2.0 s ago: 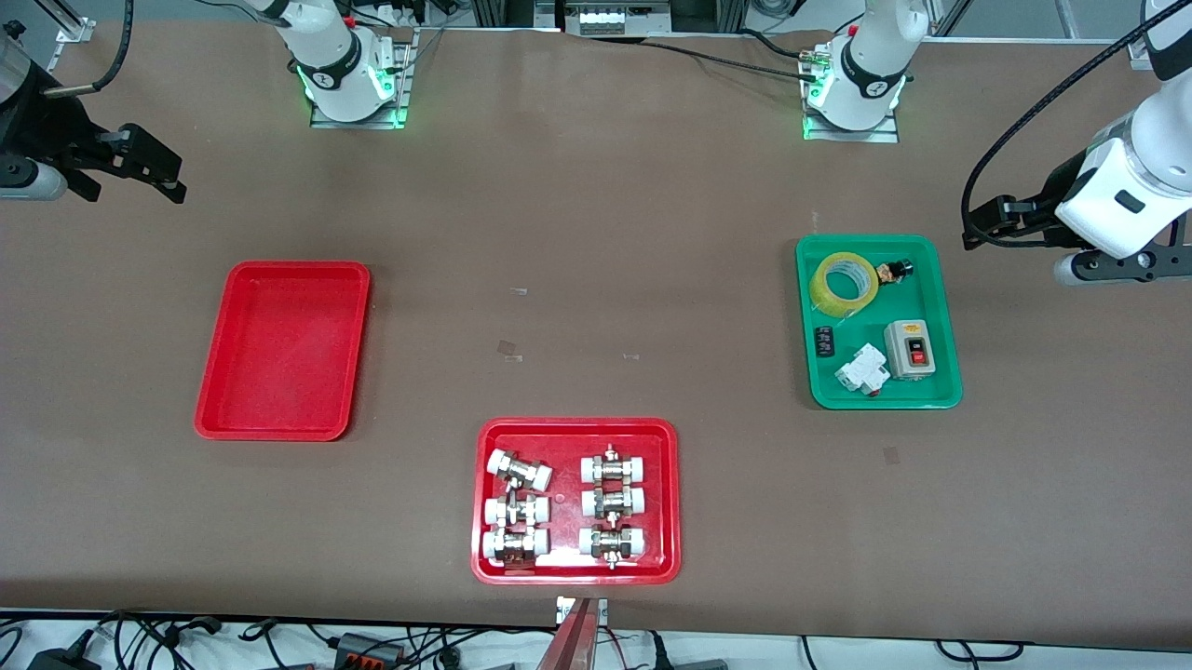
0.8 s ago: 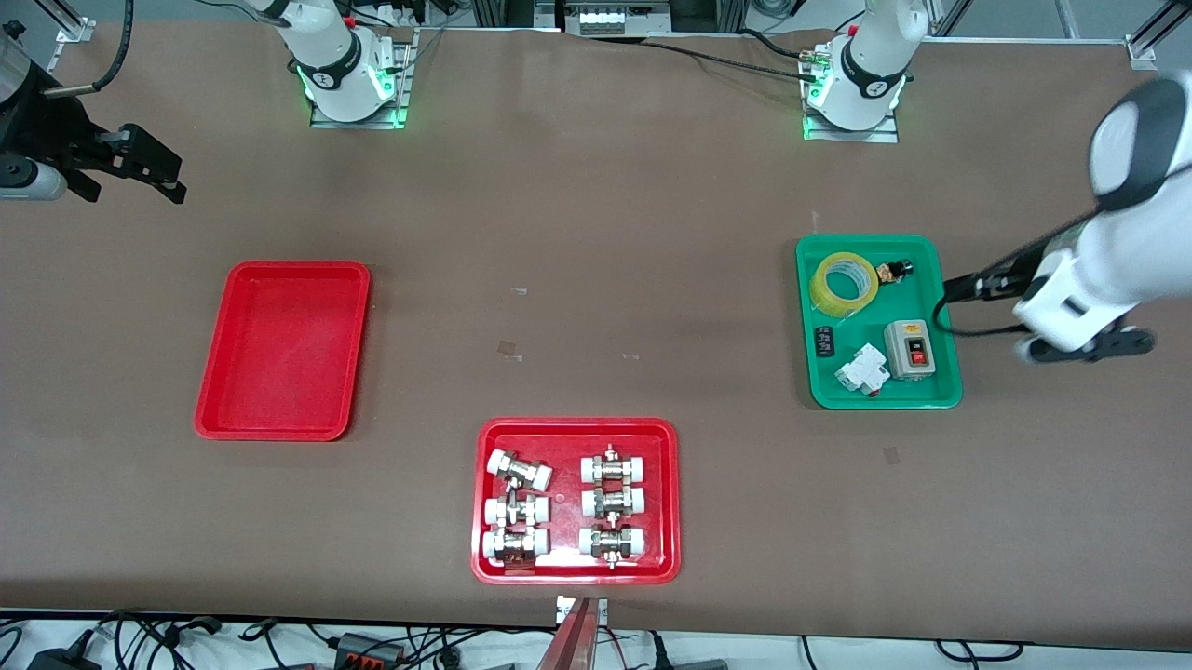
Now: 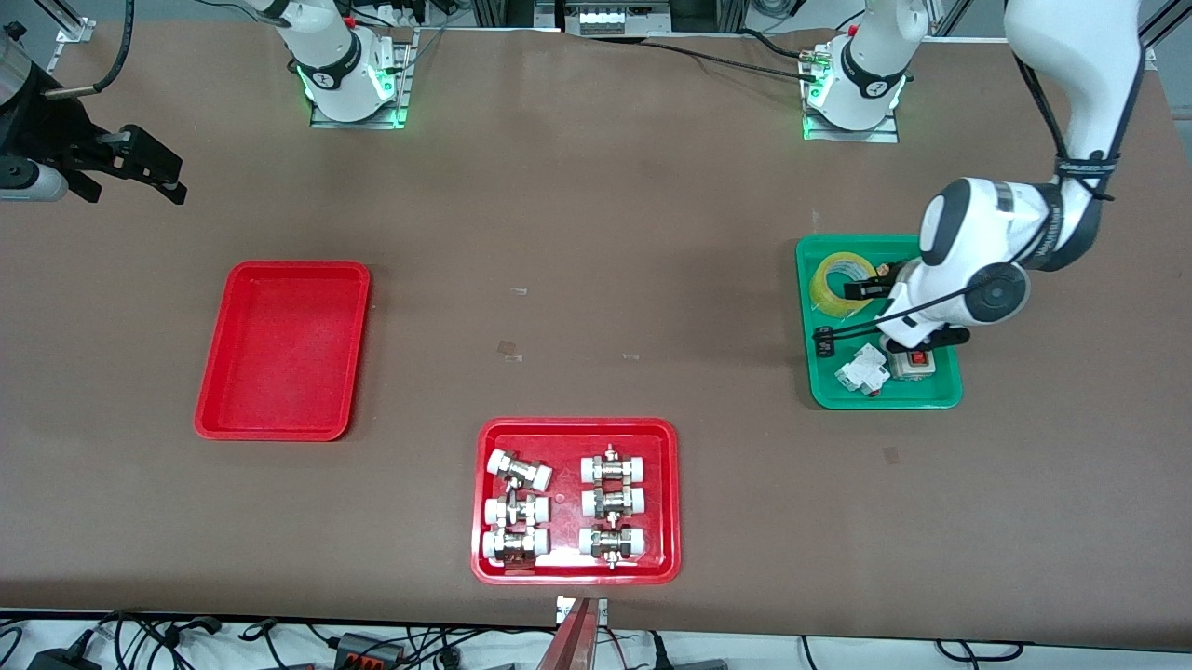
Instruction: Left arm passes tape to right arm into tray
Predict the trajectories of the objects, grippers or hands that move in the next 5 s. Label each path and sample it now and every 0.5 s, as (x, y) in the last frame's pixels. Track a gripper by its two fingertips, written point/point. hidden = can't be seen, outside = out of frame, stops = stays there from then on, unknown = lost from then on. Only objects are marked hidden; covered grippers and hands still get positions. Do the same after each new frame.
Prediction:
yellow tape roll: (844, 283) (844, 283) (848, 281) (852, 279) (854, 280) (815, 288) (692, 307) (569, 350) (502, 376) (493, 385) (492, 385)
robot's left gripper: (852, 287)/(902, 279) (838, 286)/(886, 277) (839, 283)/(875, 277) (860, 280)/(872, 278) (884, 278)/(897, 276) (847, 280)/(862, 280) (707, 311)/(721, 311) (559, 346)/(570, 341) (505, 362)/(512, 354) stops
robot's right gripper: (101, 196)/(180, 198) (102, 197)/(180, 199) (102, 197)/(181, 199) (102, 197)/(181, 199) (102, 197)/(181, 199) (99, 199)/(178, 201) (102, 200)/(180, 202) (198, 222)/(259, 209) (306, 293)/(341, 271) (396, 364)/(426, 338) (454, 391)/(490, 365)

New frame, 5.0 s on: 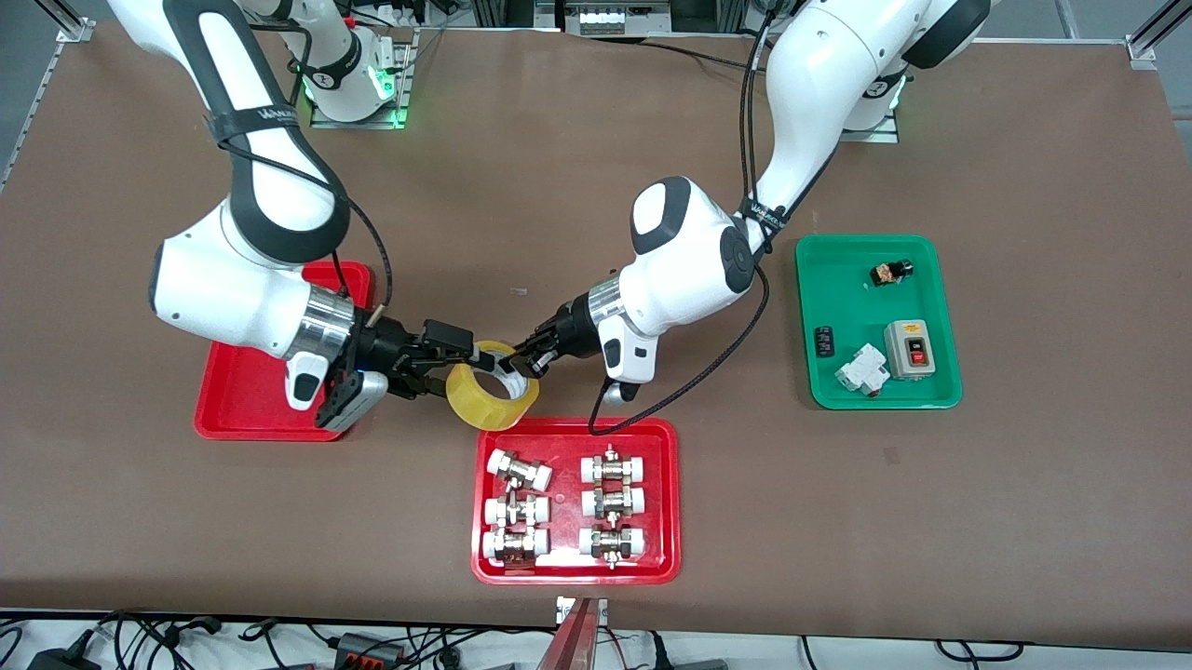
yellow tape roll: (492, 385) (492, 385) (492, 385) (486, 387) (419, 368) (337, 344) (301, 338) (293, 342) stops
robot's left gripper: (500, 367)/(507, 358) (500, 367)/(507, 359) (499, 368)/(507, 359) (542, 411)/(573, 381) (742, 386)/(782, 350) (920, 306)/(989, 292) (922, 307)/(996, 302) (914, 285)/(988, 284) (933, 274)/(1007, 273) (928, 268)/(1003, 271) (910, 261)/(983, 266)
robot's right gripper: (455, 392)/(491, 366) (465, 399)/(490, 379) (468, 399)/(488, 382) (467, 400)/(487, 383) (382, 386)/(399, 373) (286, 354)/(299, 341) (285, 341)/(296, 328) (260, 352)/(284, 327) (215, 369)/(255, 336) (154, 305)/(218, 283) (121, 225)/(197, 216)

